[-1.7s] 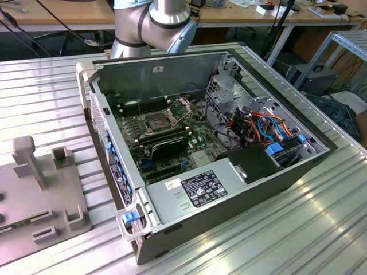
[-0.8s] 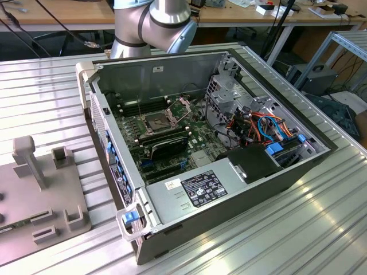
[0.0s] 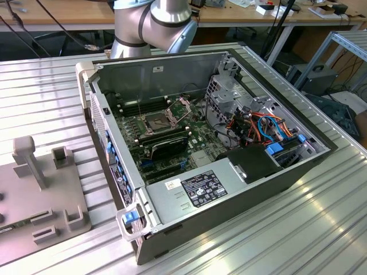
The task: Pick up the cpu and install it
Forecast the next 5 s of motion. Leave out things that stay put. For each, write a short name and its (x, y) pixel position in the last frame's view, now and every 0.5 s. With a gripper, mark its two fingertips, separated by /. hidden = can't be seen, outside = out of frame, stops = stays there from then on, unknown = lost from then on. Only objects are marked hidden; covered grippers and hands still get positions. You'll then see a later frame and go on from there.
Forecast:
gripper: outside outside outside outside outside outside outside (6, 138)/outside (8, 137)/outside (7, 135)/outside (7, 135)/outside

